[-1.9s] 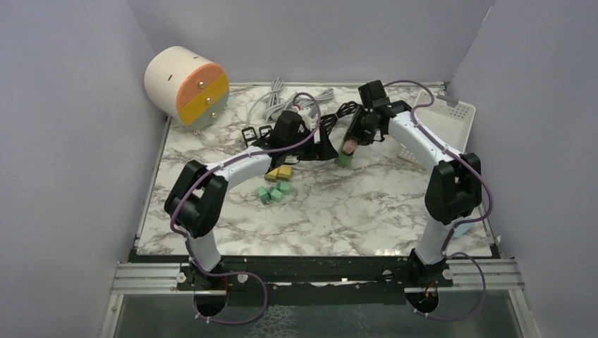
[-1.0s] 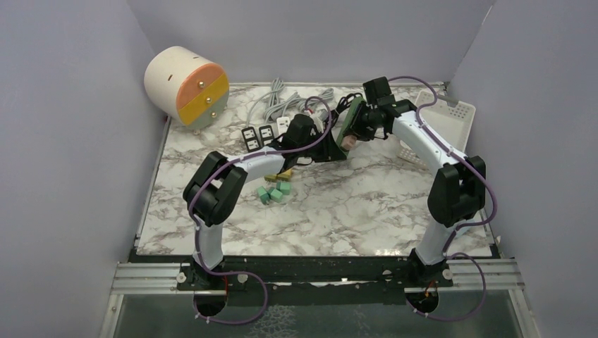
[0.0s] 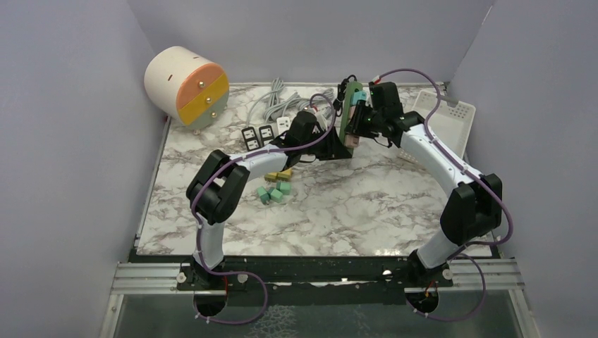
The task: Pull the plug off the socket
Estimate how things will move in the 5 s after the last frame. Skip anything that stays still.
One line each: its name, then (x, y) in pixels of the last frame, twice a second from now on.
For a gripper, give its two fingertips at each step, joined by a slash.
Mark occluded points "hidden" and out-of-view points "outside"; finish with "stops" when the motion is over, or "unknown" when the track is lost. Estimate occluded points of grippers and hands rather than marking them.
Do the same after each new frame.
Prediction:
green power strip: (348, 116) (342, 114) (331, 113) (320, 116) (320, 124) (320, 129) (320, 128) (316, 127) stops
pink cube plug: (351, 141) (349, 140) (342, 135) (332, 135) (327, 168) (315, 188) stops
pink cube plug: hidden hidden hidden (330, 135) (325, 136) (321, 136) stops
pink cube plug: (354, 111) (348, 110) (339, 109) (332, 110) (336, 122) (335, 125) hidden (327, 123) (328, 123) (327, 121) hidden
teal cube plug: (360, 97) (352, 96) (340, 96) (331, 99) (341, 114) (342, 120) hidden hidden (334, 117) (333, 116) hidden
black power cord: (344, 90) (335, 86) (319, 86) (305, 92) (317, 104) (320, 110) (320, 110) (314, 109) stops
robot's left gripper: (344, 155)/(349, 155) (342, 156)/(347, 155) (338, 156)/(343, 156) (325, 152)/(330, 151) (316, 145)/(322, 145) (308, 144)/(313, 143) stops
robot's right gripper: (347, 130)/(353, 131) (342, 129)/(348, 130) (335, 131)/(340, 130) (335, 129)/(341, 127) (336, 181)/(340, 179) (314, 194)/(318, 192) (313, 163)/(329, 155) (317, 141)/(334, 149) (312, 137)/(324, 148) (316, 139)/(320, 142) (333, 120)/(333, 121)

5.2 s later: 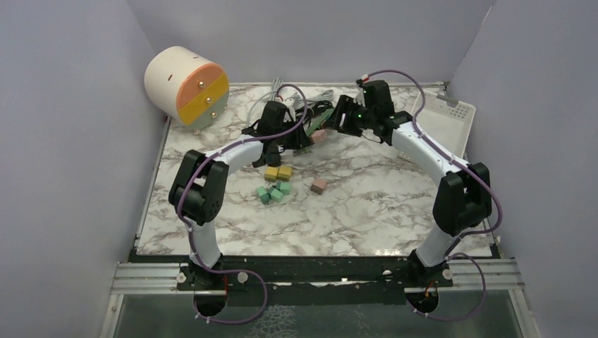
pink cube plug: (319, 136) (317, 139) (317, 140) (322, 143) (330, 158) (339, 191) (337, 183) stops
robot's right gripper: (325, 125)/(338, 130) (315, 133)/(326, 144) (314, 136)/(318, 140) (317, 137)/(319, 142) (330, 159)/(334, 161) (334, 186)/(339, 187) (325, 177)/(336, 178) (332, 171)/(348, 170) (334, 139)/(355, 145) (326, 133)/(344, 144) (318, 126)/(333, 141)

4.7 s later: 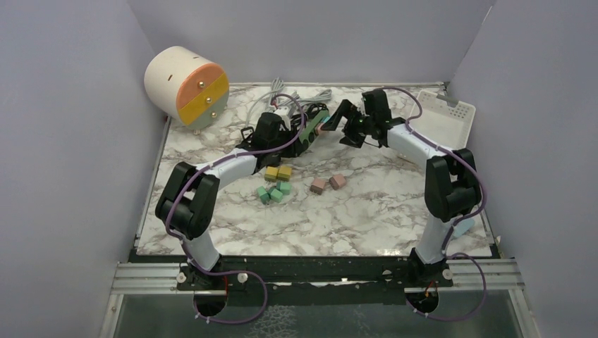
green power strip: (310, 131) (310, 130) (309, 128) (317, 128) (320, 123) (324, 127) (322, 124) (316, 120) (312, 114) (297, 102) (291, 101)
pink cube plug: (320, 129) (322, 131) (320, 128) (327, 128) (330, 121) (334, 126) (332, 122) (326, 120) (321, 114) (307, 128) (308, 150)
teal cube plug: (327, 120) (328, 120) (325, 117) (334, 117) (336, 109) (343, 116) (338, 112) (331, 109) (325, 101) (310, 86) (307, 86)
black power cord: (309, 113) (309, 113) (309, 110) (314, 109) (318, 104) (324, 105) (322, 102) (316, 97) (313, 92) (307, 99) (299, 107)
robot's left gripper: (297, 147)/(303, 148) (297, 147)/(303, 147) (298, 147)/(304, 147) (304, 148)/(310, 149) (304, 152)/(310, 152) (308, 154)/(314, 155) (305, 153)/(311, 153) (303, 154)/(308, 154) (298, 148)/(304, 147) (297, 143)/(303, 142) (285, 120)/(290, 118)
robot's right gripper: (322, 128)/(339, 141) (317, 127)/(330, 141) (319, 125)/(322, 129) (326, 124)/(330, 128) (325, 125)/(329, 129) (331, 127)/(335, 130) (325, 122)/(329, 125) (319, 123)/(322, 125) (315, 117)/(320, 119) (312, 131)/(315, 131) (310, 144)/(315, 143)

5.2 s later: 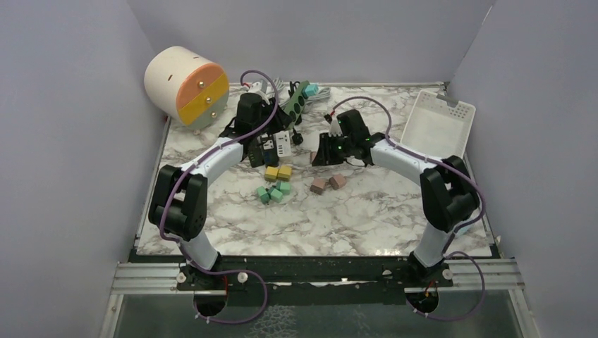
green power strip: (293, 105) (291, 109) (288, 115) (288, 117) (289, 117) (289, 117) (296, 131) (295, 125) (293, 123) (287, 121) (280, 120)
pink cube plug: (315, 157) (323, 171) (327, 170) stops
teal cube plug: (311, 91) (309, 98) (307, 106) (306, 110) (306, 110) (306, 111) (307, 114) (307, 110) (319, 115) (334, 126) (346, 143)
robot's left gripper: (285, 120)/(291, 118) (281, 126)/(287, 125) (276, 132)/(283, 132) (275, 135)/(281, 135) (275, 133)/(282, 134) (275, 133)/(282, 133) (283, 130)/(293, 130) (294, 132)/(303, 132) (303, 129)/(308, 129) (308, 134)/(313, 133) (283, 126)/(289, 125)
robot's right gripper: (314, 164)/(320, 163) (319, 177)/(324, 176) (315, 158)/(331, 153) (317, 120)/(331, 127) (308, 106)/(314, 118) (305, 106)/(307, 111) (305, 108)/(308, 113) (304, 103)/(306, 107) (316, 102)/(320, 105) (334, 120)/(339, 123) (342, 140)/(348, 142)

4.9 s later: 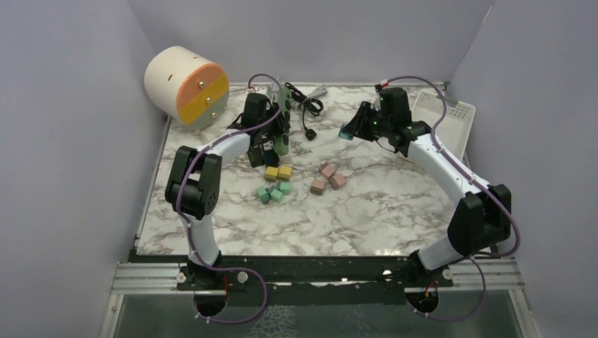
green power strip: (282, 120) (269, 118) (266, 122) (259, 119) (253, 114) (252, 113) (252, 113) (252, 113) (246, 110) (245, 106) (245, 106)
teal cube plug: (346, 134) (346, 182) (344, 201) (334, 201) (330, 200) stops
robot's left gripper: (282, 127)/(288, 126) (268, 122)/(274, 121) (257, 121)/(269, 119) (244, 120)/(264, 116) (229, 123)/(253, 120) (231, 138)/(254, 133) (258, 155)/(271, 151) (265, 161)/(270, 160) (269, 153)/(272, 152) (265, 145)/(270, 144) (230, 92)/(257, 92)
robot's right gripper: (344, 131)/(350, 133) (343, 178)/(349, 179) (341, 197)/(347, 198) (324, 197)/(335, 198) (329, 181)/(346, 181) (325, 149)/(344, 145) (293, 145)/(296, 144) (286, 154)/(287, 154) (288, 159)/(289, 158) (281, 152)/(289, 149) (310, 115)/(329, 109)

